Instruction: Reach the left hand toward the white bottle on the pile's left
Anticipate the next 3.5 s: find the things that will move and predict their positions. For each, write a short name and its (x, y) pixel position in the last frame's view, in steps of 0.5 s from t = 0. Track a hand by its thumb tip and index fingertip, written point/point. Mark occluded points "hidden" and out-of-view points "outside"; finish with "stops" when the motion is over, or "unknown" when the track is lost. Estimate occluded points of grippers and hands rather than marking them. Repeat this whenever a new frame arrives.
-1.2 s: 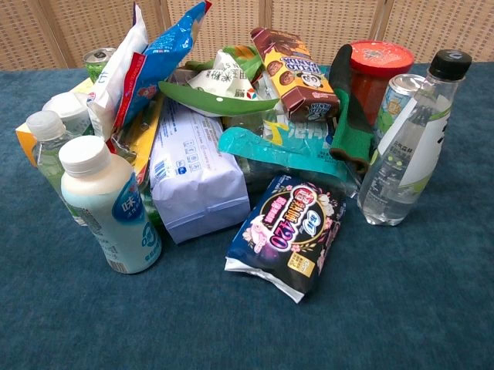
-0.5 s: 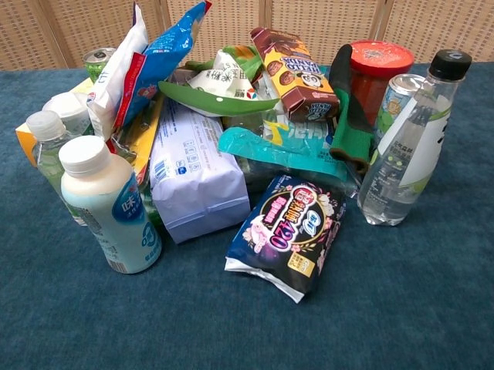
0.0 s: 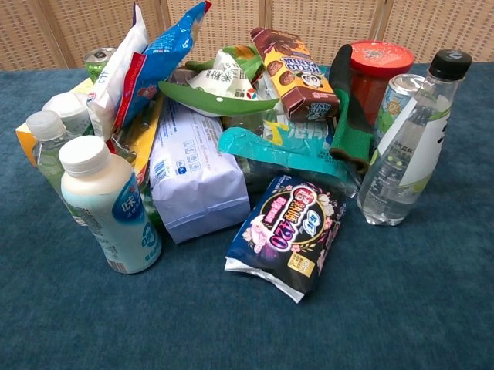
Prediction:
white bottle with green label: (79, 131) (79, 131) (79, 131) (79, 131) (79, 131) (73, 122) (57, 92) hidden
left robot hand: outside (0, 156)/(30, 69) (8, 138)/(51, 48) (34, 138)/(90, 59) (39, 151)/(94, 74) (48, 144)/(97, 86) (43, 113)/(82, 72) outside

